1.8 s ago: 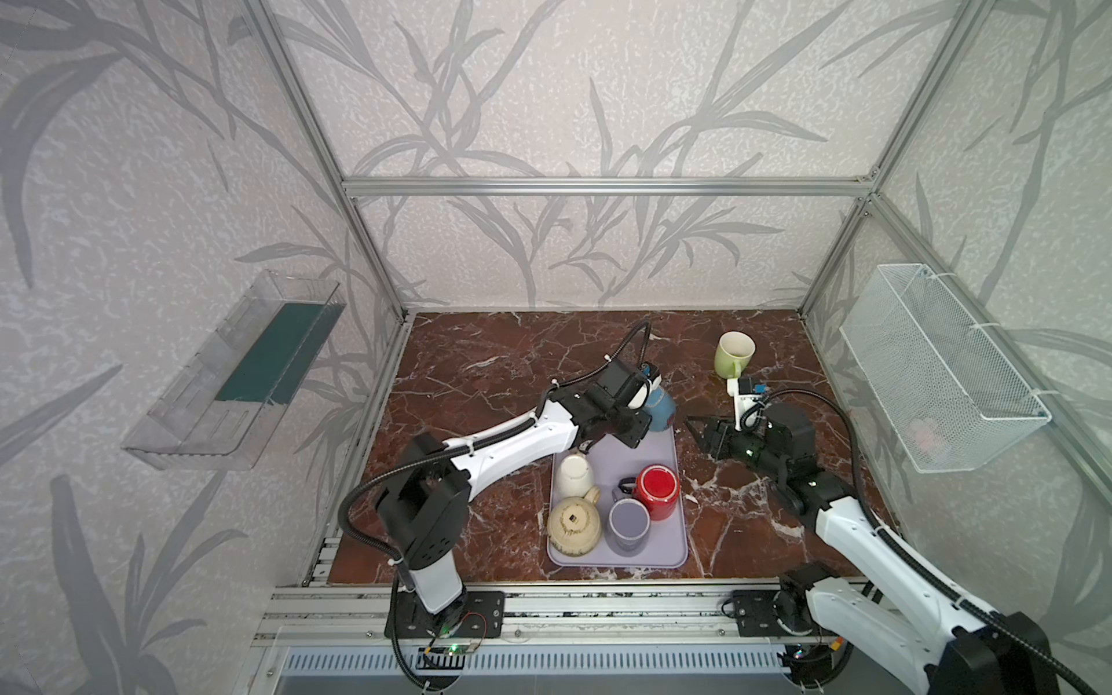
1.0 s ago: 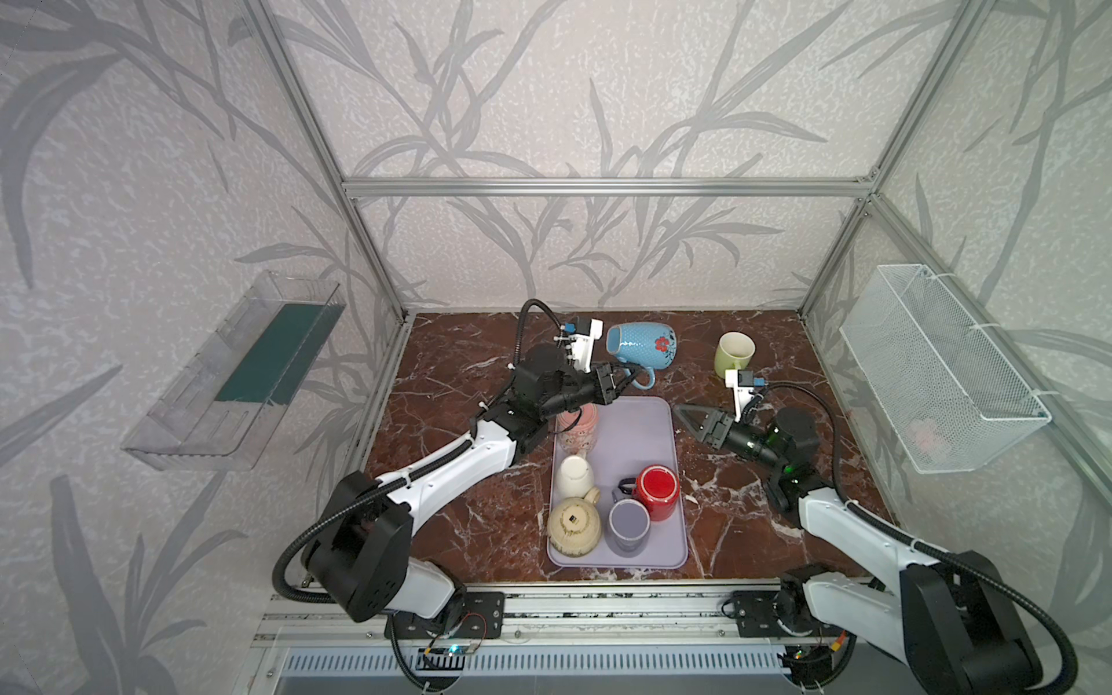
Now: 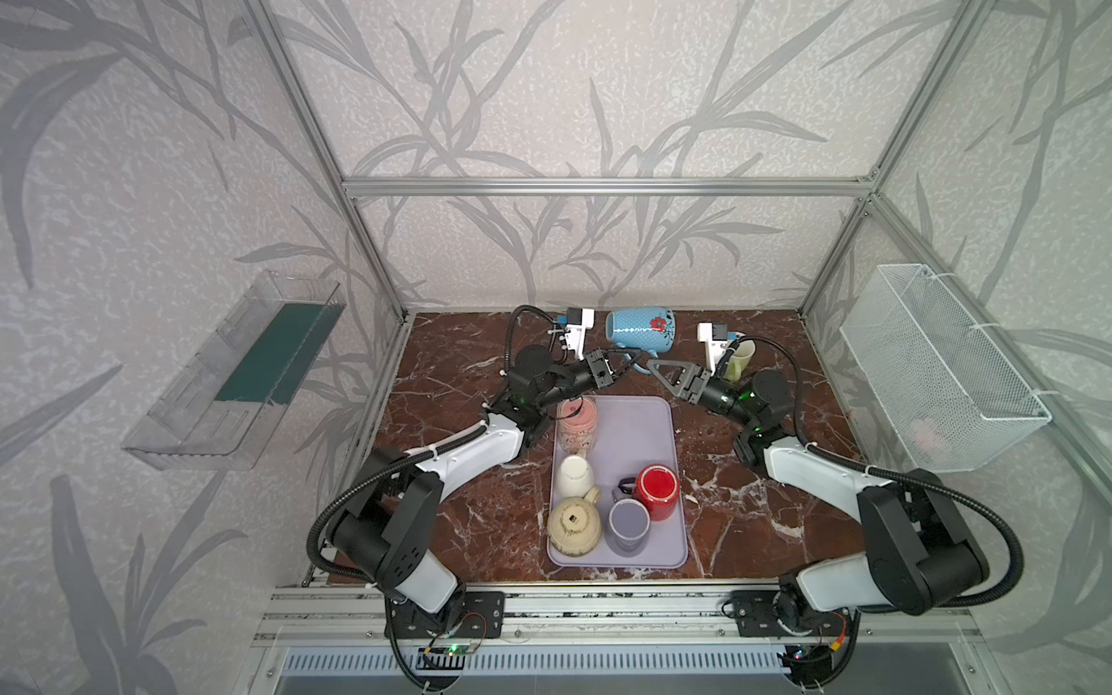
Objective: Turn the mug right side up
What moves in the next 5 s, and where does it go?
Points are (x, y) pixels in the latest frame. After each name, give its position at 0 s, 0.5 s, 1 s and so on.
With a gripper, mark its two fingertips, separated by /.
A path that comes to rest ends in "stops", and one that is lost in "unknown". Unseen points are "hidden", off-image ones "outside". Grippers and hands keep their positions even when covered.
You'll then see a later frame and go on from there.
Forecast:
blue flowered mug: (641, 332) (639, 331) (637, 334) (646, 345) (669, 350) (695, 349) (696, 352) stops
robot's left gripper: (639, 353)/(640, 353) (640, 356)/(641, 356) (638, 355)/(640, 354) (609, 364)/(629, 362) (553, 398)/(593, 397) (519, 440)/(564, 448) (524, 418)/(568, 432) (511, 423)/(556, 438) (508, 423)/(553, 437) (508, 425)/(553, 439) (514, 431)/(556, 446)
robot's right gripper: (648, 360)/(648, 361) (642, 354)/(641, 355) (641, 353)/(640, 354) (649, 364)/(650, 365) (675, 370)/(680, 372) (693, 368)/(700, 369) stops

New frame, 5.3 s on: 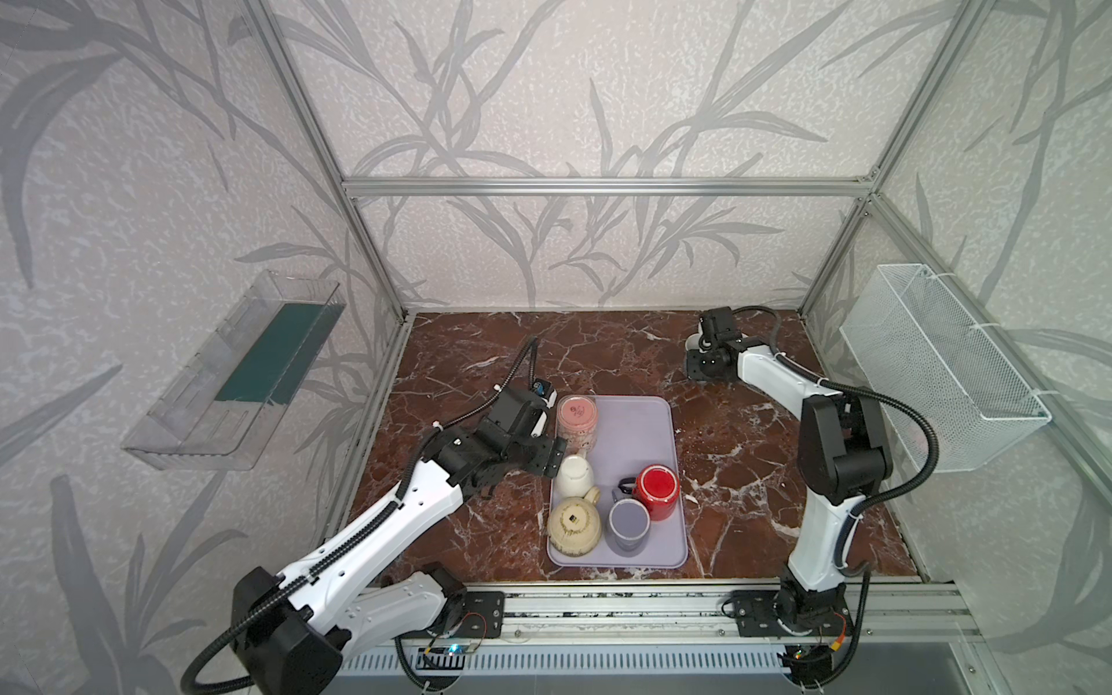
red mug: (655, 492) (655, 492) (655, 492) (655, 492) (654, 490) (650, 476) (643, 452) (638, 440) stops
robot's left gripper: (525, 435)/(563, 450) (537, 451)/(564, 465) (542, 445)/(571, 461) (534, 445)/(566, 461) (547, 438)/(578, 454) (547, 435)/(579, 452) (550, 437)/(580, 454) (566, 438)/(591, 453) (595, 436)/(610, 447) (612, 432)/(625, 443) (611, 440)/(624, 452)
robot's right gripper: (692, 368)/(708, 368) (677, 383)/(701, 382) (672, 446)/(698, 438) (682, 497)/(709, 488) (665, 515)/(692, 507) (654, 497)/(681, 493) (661, 470)/(687, 470) (663, 438)/(686, 442) (667, 436)/(687, 438) (681, 431)/(699, 432) (683, 430)/(701, 432)

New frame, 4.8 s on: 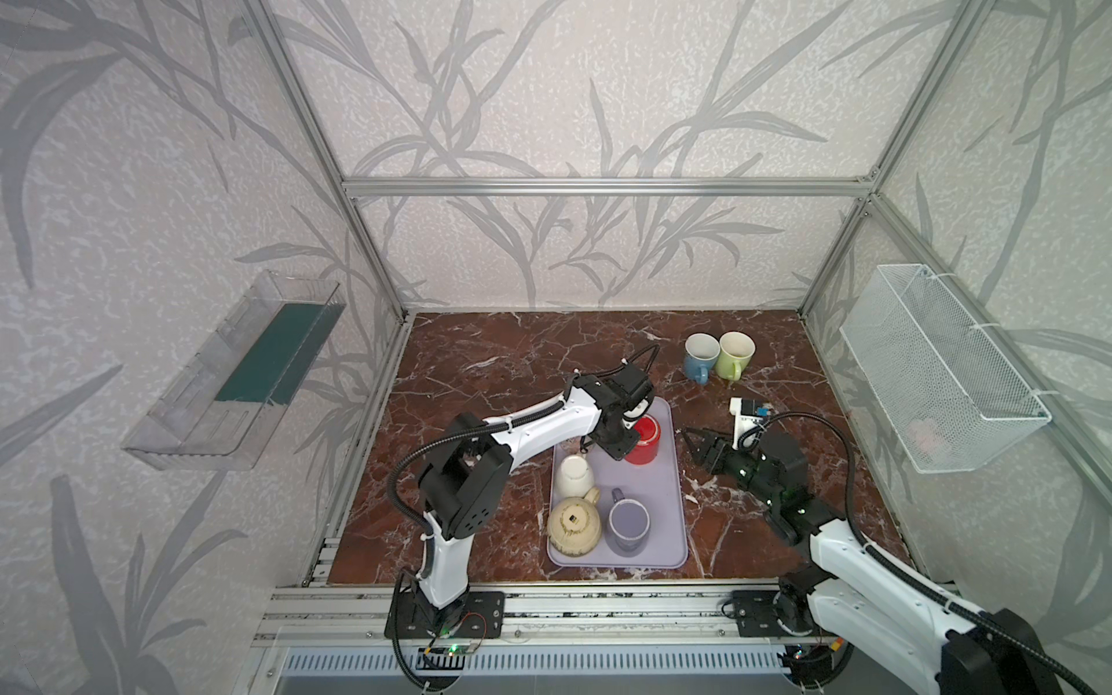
red mug: (639, 440) (641, 438) (645, 436) (647, 436) (649, 435) (648, 432) (652, 411) (627, 374) (595, 342) (586, 331) (586, 330)
robot's left gripper: (611, 440)/(623, 451) (613, 438)/(627, 451) (624, 438)/(635, 448) (629, 444)/(638, 452) (632, 446)/(639, 452) (631, 444)/(633, 445) (632, 430)/(634, 432) (616, 399)/(619, 400) (596, 373)/(598, 373) (592, 359)/(593, 359) (593, 362)/(594, 362)
robot's right gripper: (684, 429)/(702, 431) (682, 431)/(701, 433) (682, 431)/(701, 433) (682, 431)/(701, 433) (682, 432)/(701, 434) (683, 432)/(702, 434) (685, 427)/(705, 428) (676, 422)/(689, 416) (651, 404)/(655, 393) (619, 374)/(621, 368) (611, 359)/(612, 355)

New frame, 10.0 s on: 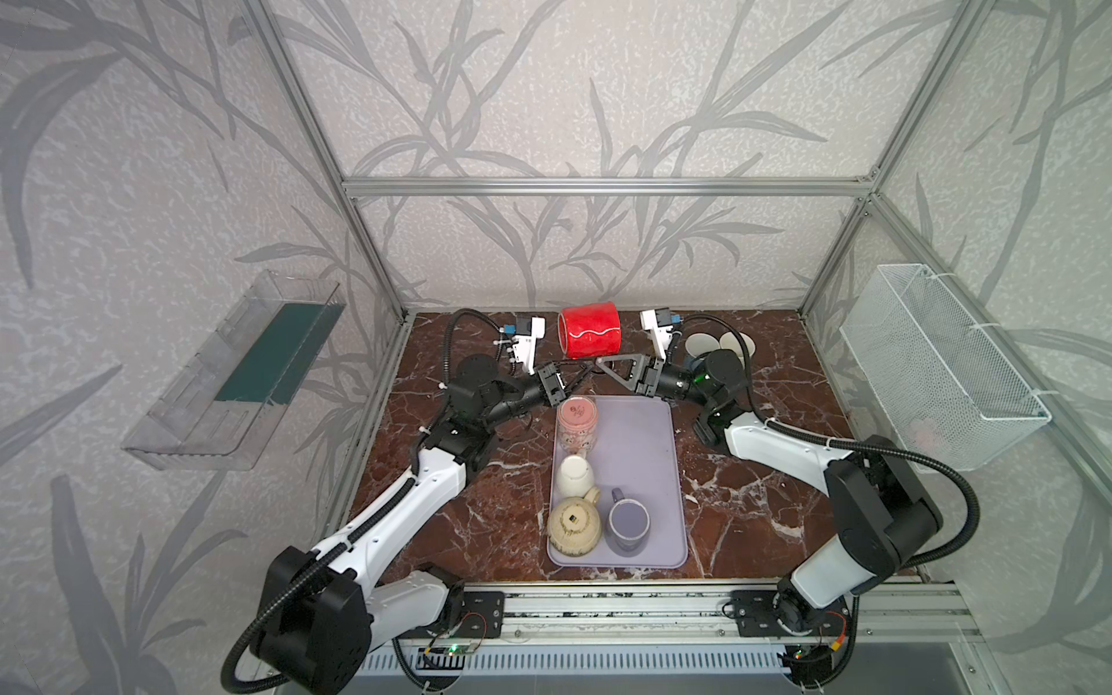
red mug: (589, 332) (610, 330) (645, 339) (648, 351) (654, 359) stops
robot's left gripper: (592, 366)/(593, 365) (586, 374)/(600, 375) (567, 375)/(602, 380) (526, 402)/(571, 411) (514, 405)/(560, 414) (513, 405)/(559, 414) (513, 403)/(559, 413) (520, 408)/(563, 419) (533, 418)/(574, 436) stops
robot's right gripper: (596, 359)/(596, 359) (617, 355)/(617, 355) (648, 361)/(653, 361) (656, 368)/(662, 367) (663, 375)/(669, 374) (667, 380)/(673, 379) (664, 373)/(670, 372) (663, 378)/(682, 374) (661, 403)/(688, 393) (657, 500)/(683, 478) (645, 544)/(668, 517)

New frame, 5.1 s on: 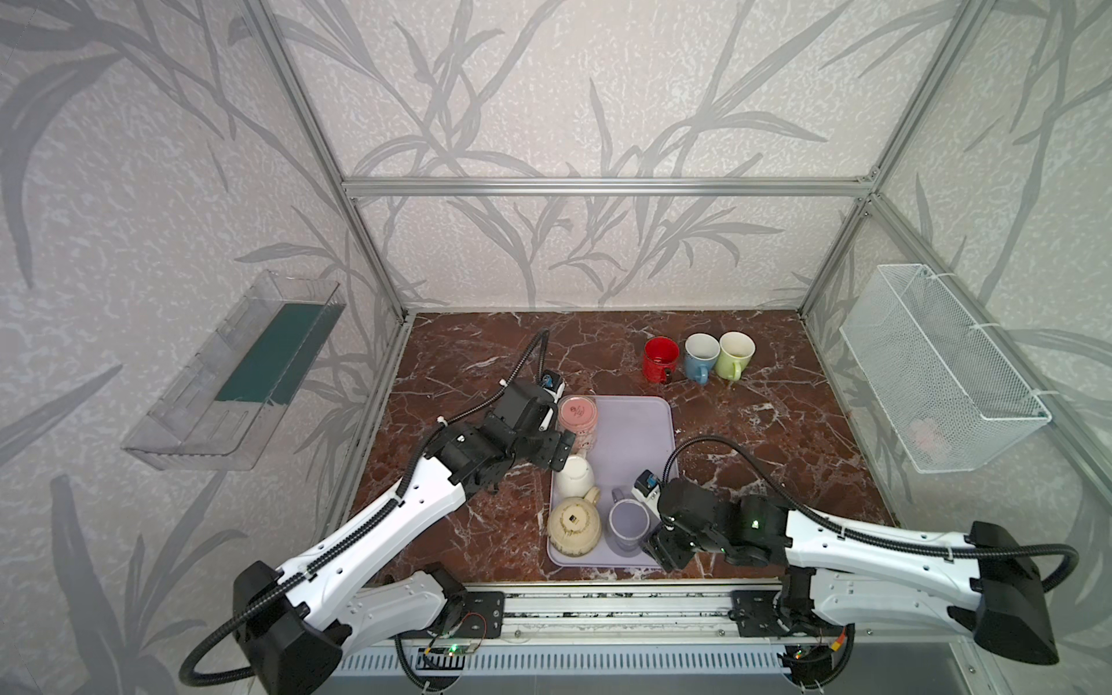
lavender mug: (627, 525) (624, 508) (621, 491) (619, 479) (619, 478) (629, 466) (634, 462) (635, 462) (636, 462) stops
robot's left gripper: (528, 420)/(569, 440) (528, 420)/(569, 440) (530, 421)/(570, 441) (535, 424)/(571, 443) (536, 424)/(572, 444) (537, 425)/(573, 445) (540, 424)/(575, 445) (573, 417)/(584, 424) (607, 454)/(610, 457) (634, 473)/(635, 474) (659, 460)/(661, 461)
robot's right gripper: (641, 547)/(665, 520) (632, 538)/(658, 515) (644, 490)/(674, 477) (632, 494)/(662, 477) (612, 500)/(650, 479) (612, 476)/(652, 459) (641, 464)/(681, 453) (658, 459)/(698, 453) (680, 457)/(718, 459) stops

